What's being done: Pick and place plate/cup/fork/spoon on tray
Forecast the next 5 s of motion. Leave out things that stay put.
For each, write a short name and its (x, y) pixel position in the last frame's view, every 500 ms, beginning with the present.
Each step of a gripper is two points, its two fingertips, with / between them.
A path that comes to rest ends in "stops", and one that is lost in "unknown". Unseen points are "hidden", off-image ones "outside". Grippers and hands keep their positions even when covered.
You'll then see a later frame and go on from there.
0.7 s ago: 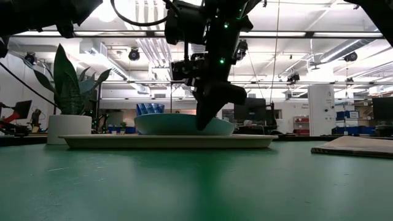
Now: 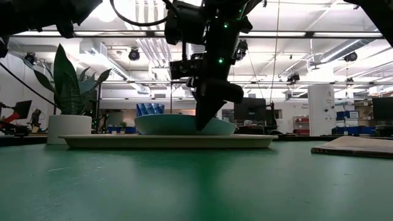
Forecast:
light blue plate: (185, 126) (184, 131) stops
robot's left gripper: (104, 2)/outside (104, 1)/outside (105, 2)/outside (110, 15)/(111, 12) (114, 53)/(111, 49) (99, 49)/(96, 46) (89, 44)/(85, 41) (88, 35)/(84, 32) (89, 41)/(86, 38) (91, 48)/(87, 46) (92, 57)/(88, 55)
robot's right gripper: (197, 101)/(197, 101) (196, 102)/(196, 102) (200, 98)/(199, 97) (211, 70)/(211, 69) (248, 35)/(247, 36) (281, 28)/(281, 29) (297, 36)/(296, 36) (307, 31)/(306, 31) (320, 18)/(319, 19) (320, 21)/(319, 21) (318, 23)/(317, 24)

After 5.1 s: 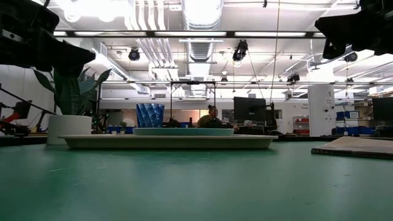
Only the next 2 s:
robot's left gripper: (92, 58)/(88, 56) (92, 66)/(89, 65) (92, 74)/(88, 73) (92, 81)/(88, 80) (91, 87)/(87, 86)

